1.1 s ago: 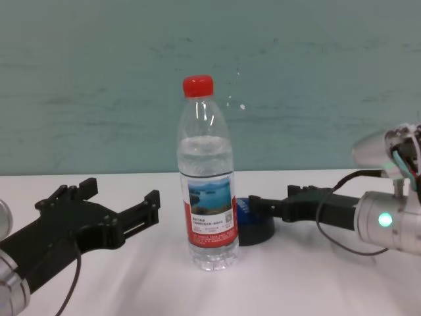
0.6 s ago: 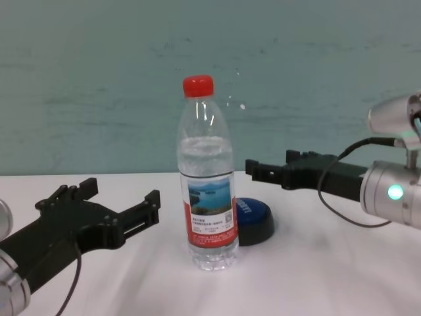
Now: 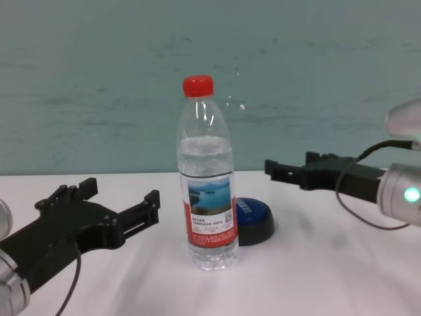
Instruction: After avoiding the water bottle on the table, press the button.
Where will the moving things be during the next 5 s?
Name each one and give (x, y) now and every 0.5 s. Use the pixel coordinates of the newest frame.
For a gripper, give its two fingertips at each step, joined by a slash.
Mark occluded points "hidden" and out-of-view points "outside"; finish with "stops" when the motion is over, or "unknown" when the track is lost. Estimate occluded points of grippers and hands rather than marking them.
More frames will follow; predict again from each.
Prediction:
robot's right gripper: (263, 161)/(301, 153) (286, 147)/(326, 140) (309, 144)/(351, 136) (318, 162)/(362, 152) (308, 179)/(353, 171) (292, 198)/(338, 188) (288, 208)/(335, 195) (284, 205)/(331, 191) (283, 201)/(330, 188) stops

